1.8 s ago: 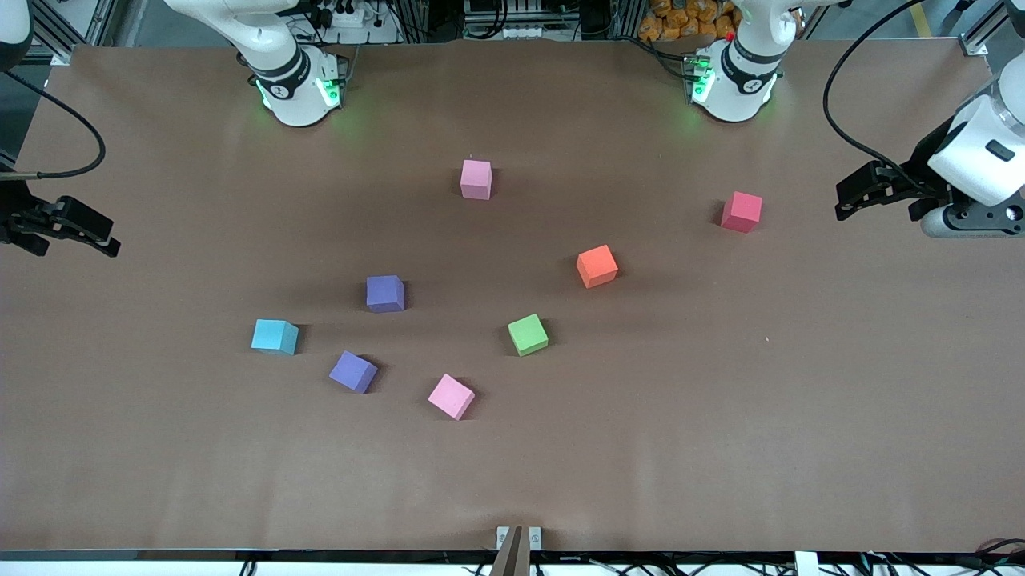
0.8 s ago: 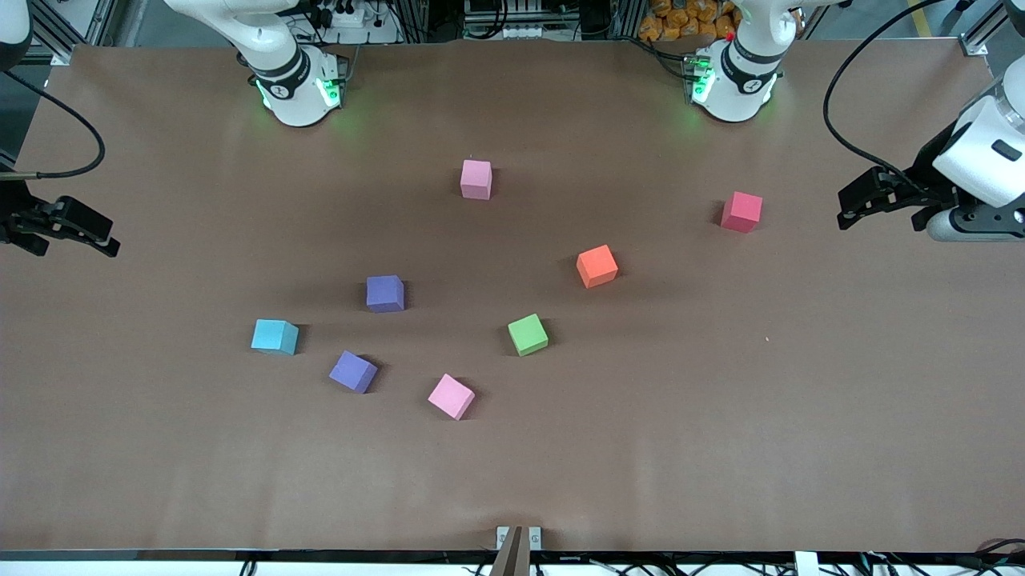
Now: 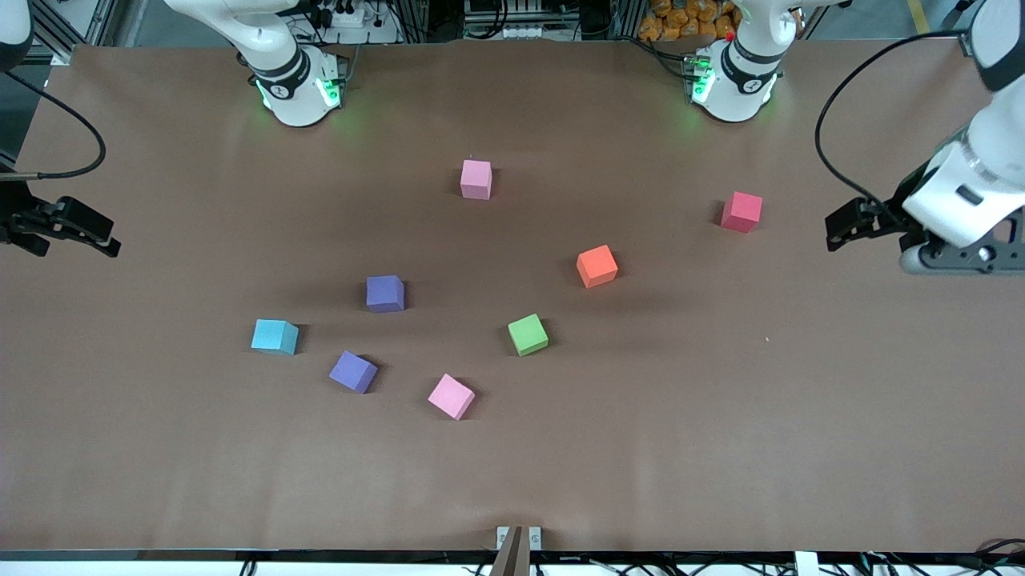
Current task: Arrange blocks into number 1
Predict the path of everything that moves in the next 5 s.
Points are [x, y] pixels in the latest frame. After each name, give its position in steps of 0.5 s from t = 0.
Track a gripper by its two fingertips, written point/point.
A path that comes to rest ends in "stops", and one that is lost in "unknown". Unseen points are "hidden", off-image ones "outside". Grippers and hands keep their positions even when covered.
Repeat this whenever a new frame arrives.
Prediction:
purple block: [384, 293] [384, 293] [384, 293] [384, 293] [384, 293] [384, 293] [384, 293] [384, 293] [384, 293] [384, 293] [417, 277]
robot's left gripper: [832, 247]/[899, 247] [827, 276]/[889, 274] [762, 304]/[811, 297] [726, 303]/[770, 283] [677, 308]/[715, 282] [622, 295]/[658, 270] [592, 286]/[628, 263] [586, 271]/[622, 250] [582, 262]/[618, 243] [577, 264]/[612, 245] [577, 269]/[612, 249]
robot's right gripper: [50, 251]/[116, 252] [57, 252]/[123, 253] [92, 263]/[155, 261] [180, 294]/[236, 287] [266, 320]/[315, 315] [328, 315]/[371, 314] [349, 305]/[391, 302] [354, 304]/[396, 300] [359, 300]/[400, 296] [366, 296]/[396, 293] [398, 275]/[425, 274]

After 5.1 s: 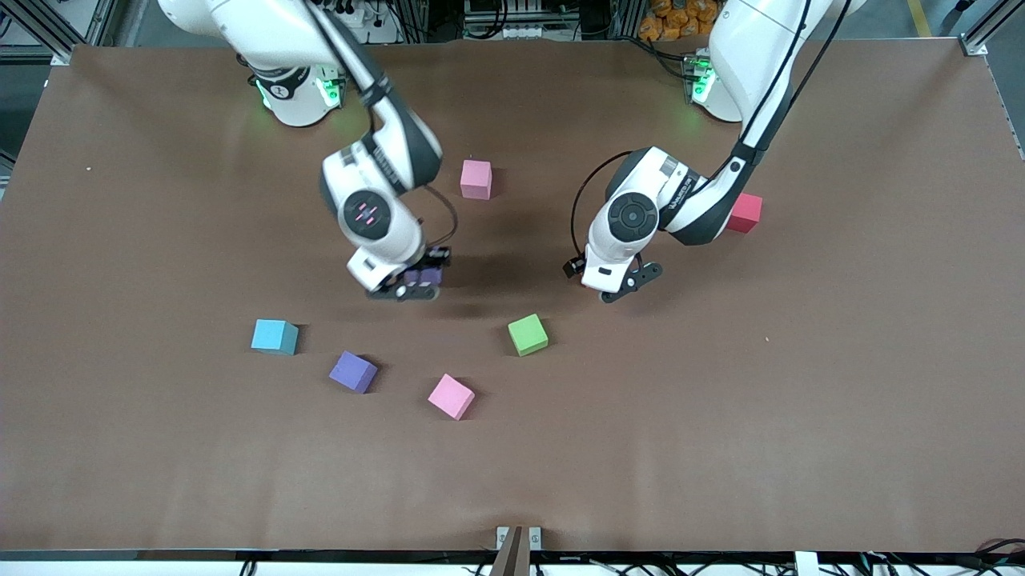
purple block: [423, 274] [446, 246] [466, 220] hidden hidden hidden hidden [474, 200] hidden hidden hidden
orange block: hidden hidden hidden [598, 274] [577, 284] [555, 280] [541, 270] [528, 261] [504, 257] [477, 255] [470, 247]
robot's left gripper: [576, 269]/[611, 249] [577, 269]/[611, 249] [580, 268]/[609, 251] [587, 276]/[611, 261] [559, 276]/[582, 261] [545, 279]/[568, 265] [539, 282]/[563, 267] [518, 260]/[543, 249] [482, 254]/[508, 248] [456, 252]/[482, 248] [460, 234]/[485, 230]
robot's right gripper: [408, 266]/[435, 266] [459, 232]/[485, 233] [456, 222]/[482, 223] [463, 208]/[489, 208] [467, 200]/[492, 200] [462, 200]/[487, 200] [451, 202]/[490, 205] [399, 233]/[438, 243] [328, 307]/[362, 329] [313, 355]/[344, 380] [324, 364]/[357, 387]

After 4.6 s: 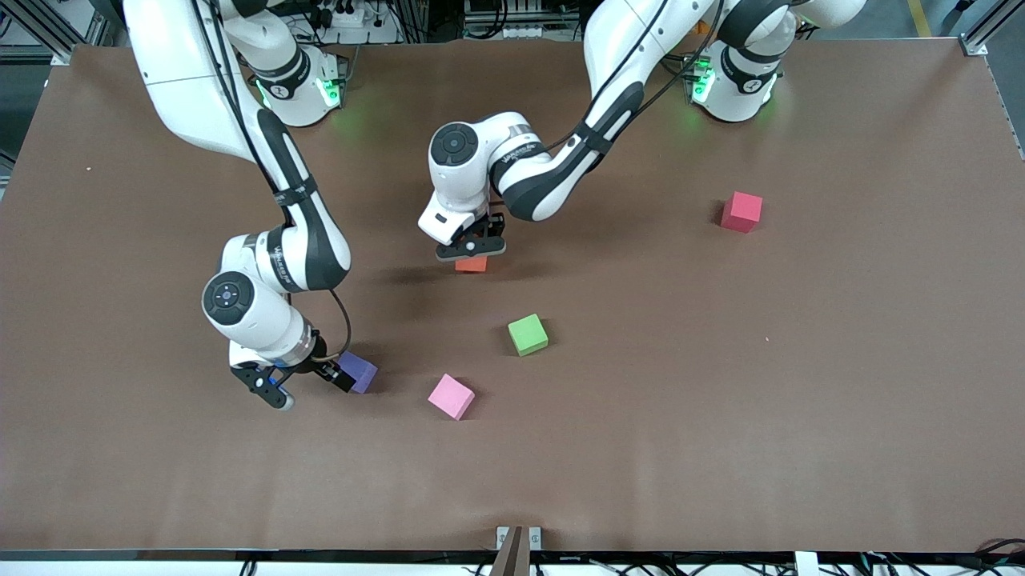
orange block: [471, 254] [470, 245] [470, 236] [469, 227] [471, 223] [472, 219] [475, 218] hidden [476, 218] stops
purple block: [354, 373] [354, 373] [354, 373] [353, 372] [341, 365] [328, 358] [331, 345] [376, 319] [410, 301] hidden hidden
robot's left gripper: [456, 247]/[482, 243] [459, 231]/[485, 228] [457, 224]/[483, 222] [455, 217]/[480, 214] [456, 214]/[481, 211] [457, 209]/[482, 206] [452, 212]/[490, 205] [477, 253]/[517, 240] [508, 295]/[547, 277] [503, 321]/[544, 305] [520, 342]/[559, 325]
robot's right gripper: [315, 360]/[346, 385] [328, 363]/[361, 386] [335, 362]/[368, 384] [341, 368]/[365, 382] [335, 372]/[358, 383] [313, 358]/[339, 364] [320, 344]/[346, 348] [358, 322]/[385, 322] [406, 296]/[433, 295] [423, 284]/[450, 281] [438, 271]/[465, 268]

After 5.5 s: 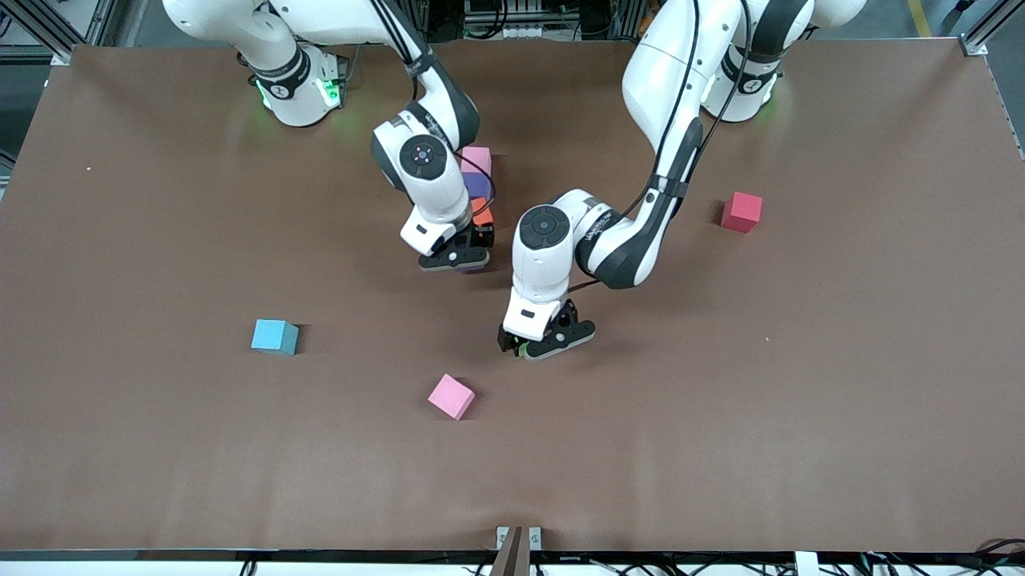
purple block: [469, 254] [490, 241] [487, 241] [479, 245] [477, 245] [476, 245] hidden hidden hidden hidden hidden
green block: [527, 334] hidden hidden hidden hidden hidden hidden [489, 294] [478, 281] [473, 270] [471, 266]
robot's left gripper: [515, 353]/[555, 337] [511, 349]/[550, 334] [513, 348]/[544, 336] [515, 348]/[540, 338] [504, 340]/[530, 331] [493, 331]/[519, 323] [484, 314]/[510, 308] [472, 301]/[499, 297] [462, 285]/[489, 282] [455, 274]/[482, 271] [448, 269]/[488, 265]
robot's right gripper: [454, 256]/[479, 252] [475, 241]/[500, 238] [475, 242]/[499, 239] [466, 246]/[491, 244] [454, 248]/[491, 247] [395, 253]/[438, 255] [289, 284]/[334, 286] [184, 287]/[241, 290] [155, 286]/[213, 291] stops

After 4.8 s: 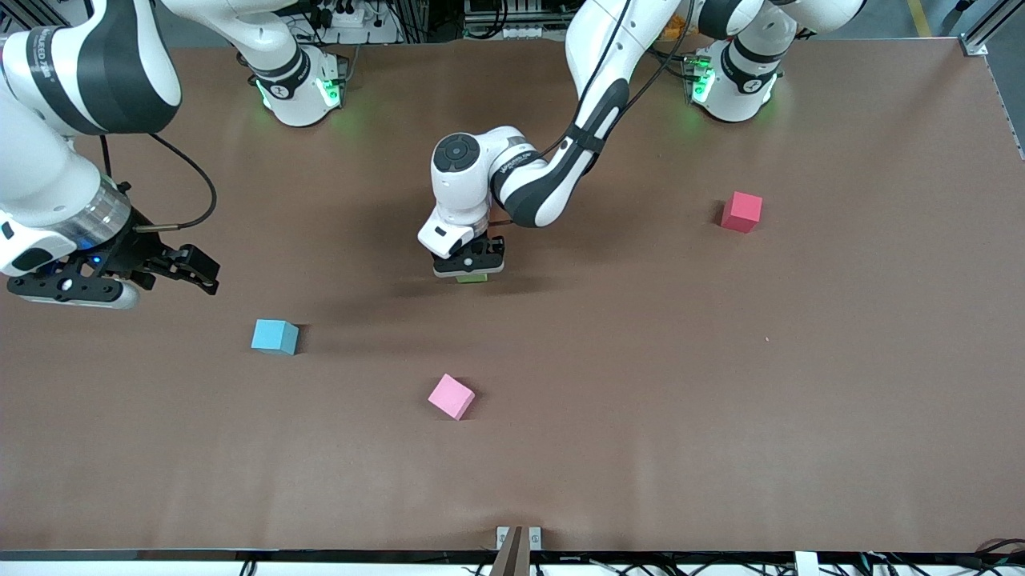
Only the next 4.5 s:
robot's left gripper: [455, 272]/[483, 269] [447, 268]/[488, 264] [467, 285]/[510, 276] [587, 346]/[630, 318] [690, 337]/[732, 306] [758, 254]/[806, 232] [799, 242]/[851, 227] [864, 216]/[927, 207] [877, 185]/[948, 185] [875, 187]/[946, 188]
robot's right gripper: [154, 285]/[212, 290] [155, 285]/[213, 290] [148, 283]/[207, 288] [129, 252]/[190, 256] [100, 236]/[164, 238] [75, 227]/[140, 231] [75, 220]/[140, 224] stops

